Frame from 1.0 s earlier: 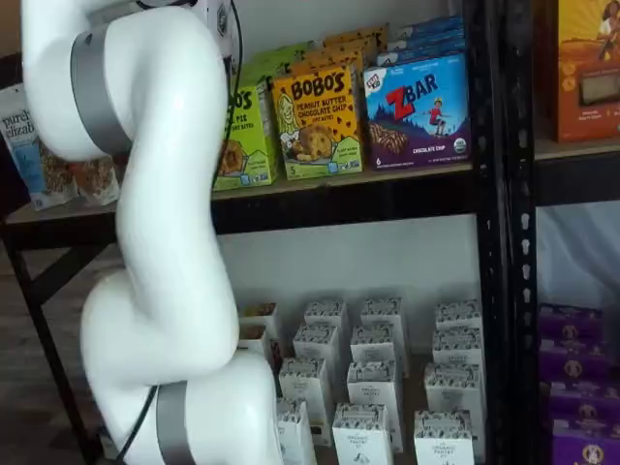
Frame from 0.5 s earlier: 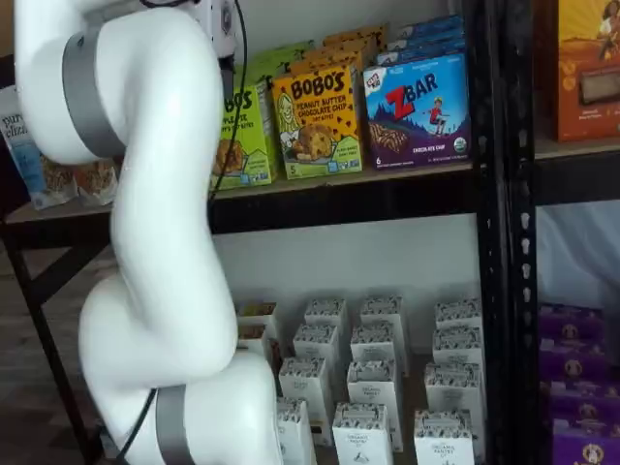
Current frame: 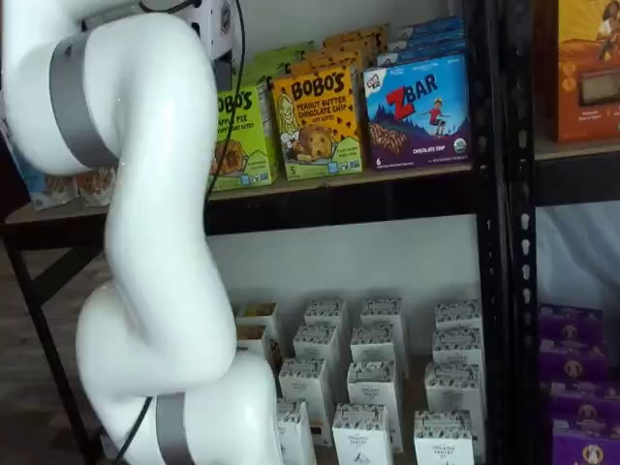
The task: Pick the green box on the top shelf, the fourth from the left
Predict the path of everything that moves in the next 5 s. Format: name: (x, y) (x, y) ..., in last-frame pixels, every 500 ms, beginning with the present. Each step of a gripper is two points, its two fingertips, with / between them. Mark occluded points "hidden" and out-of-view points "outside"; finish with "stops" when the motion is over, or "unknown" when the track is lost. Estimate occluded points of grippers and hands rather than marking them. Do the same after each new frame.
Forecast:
robot gripper: (205, 108)/(218, 97) (205, 98)/(218, 88) (217, 98)/(229, 89) (228, 103)/(239, 93) (233, 108)/(243, 98) (237, 112)/(246, 102) (238, 114)/(248, 104) (239, 116)/(248, 106) stops

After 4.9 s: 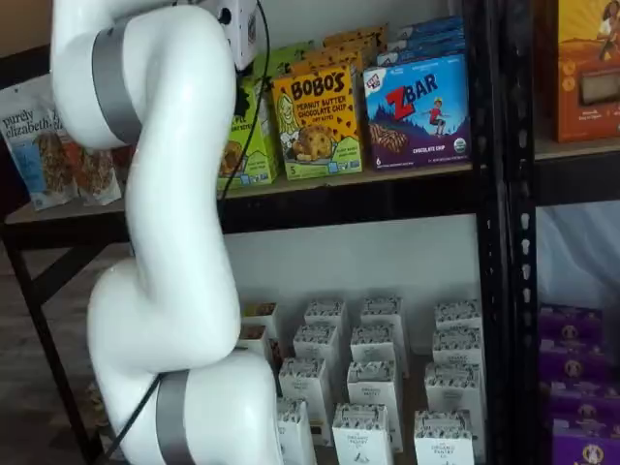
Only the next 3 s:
green Bobo's apple pie box: (238, 135) (237, 132) (236, 132) (233, 127) (230, 126) (232, 137) (235, 148)
robot gripper: (241, 115)/(246, 110) (238, 111)/(243, 107) (237, 111)/(242, 107) (232, 105)/(237, 100) (228, 103)/(233, 98) (231, 112)/(235, 107) (233, 121)/(238, 115)

